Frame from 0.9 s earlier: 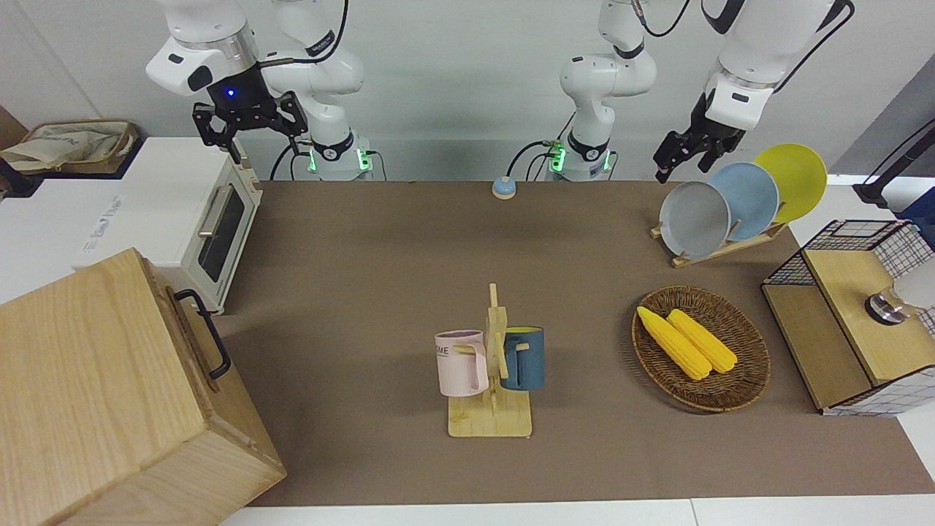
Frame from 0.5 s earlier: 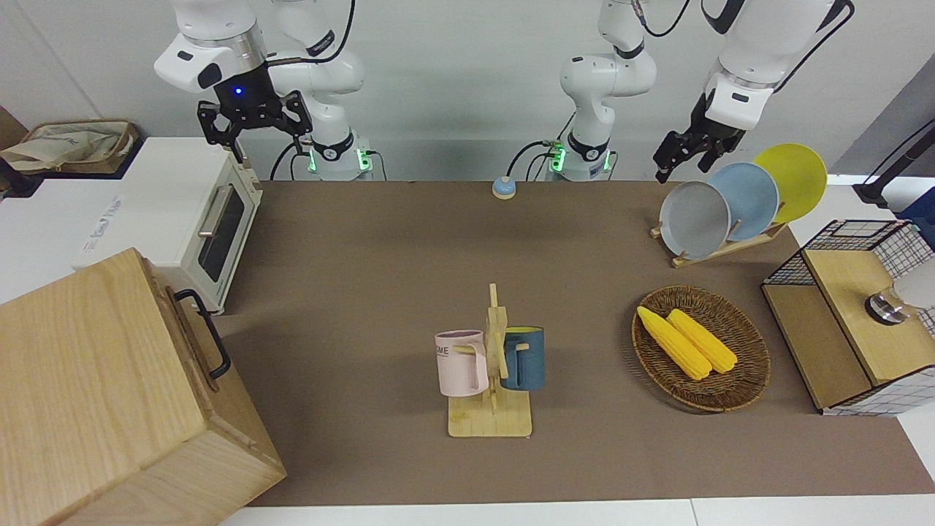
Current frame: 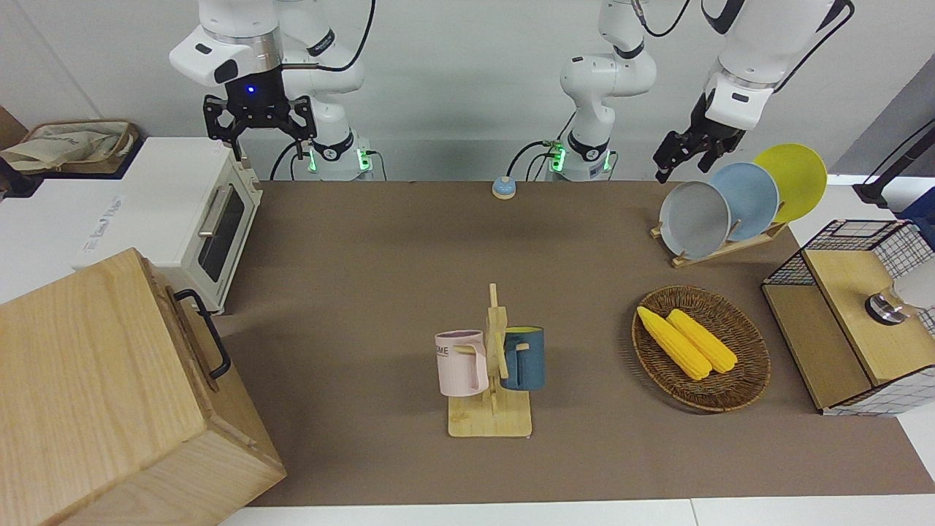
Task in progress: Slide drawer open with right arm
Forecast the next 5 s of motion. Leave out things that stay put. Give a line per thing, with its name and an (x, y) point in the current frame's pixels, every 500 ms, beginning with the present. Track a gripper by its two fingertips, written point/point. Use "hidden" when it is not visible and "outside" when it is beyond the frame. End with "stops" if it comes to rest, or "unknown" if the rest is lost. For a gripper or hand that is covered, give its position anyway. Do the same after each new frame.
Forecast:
robot's right gripper: (243, 158)/(300, 156) (257, 169)/(313, 176) (263, 191)/(312, 208) (261, 210)/(298, 233) (293, 243)/(317, 267) (284, 260)/(304, 285) (236, 299)/(259, 323) (205, 319)/(228, 341) (195, 331)/(214, 346) (197, 342)/(202, 346) (215, 333)/(219, 337)

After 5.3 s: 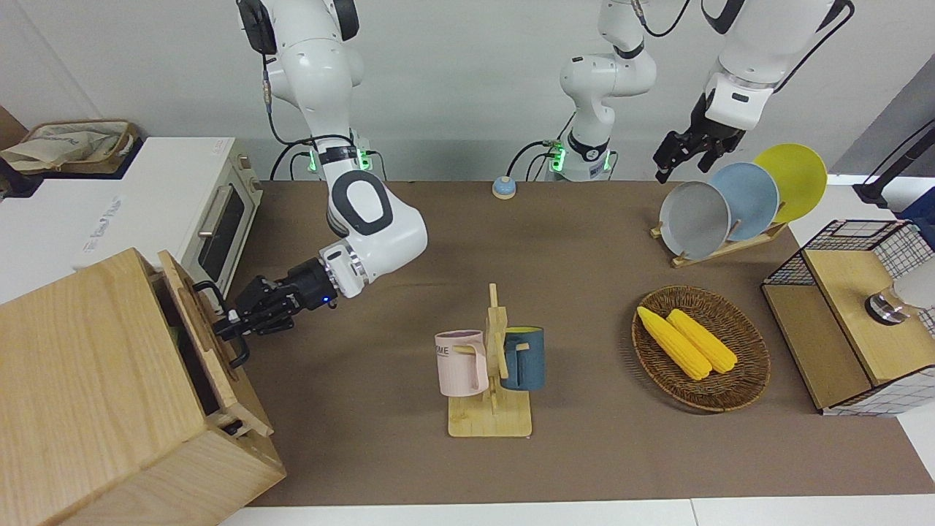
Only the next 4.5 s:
wooden drawer with black handle: (126, 389) (189, 351) (241, 321) (262, 310) (266, 307) stops
small green box: hidden (220, 319) (272, 291) (291, 279) (296, 277) stops
robot's right gripper: (243, 317)/(247, 322) (293, 289)/(297, 294) (328, 267)/(331, 272) (350, 251)/(353, 256) (352, 248)/(356, 254) (358, 213)/(371, 243) (385, 200)/(401, 226) (356, 177)/(397, 192) (298, 171)/(351, 167) (274, 172)/(324, 168)

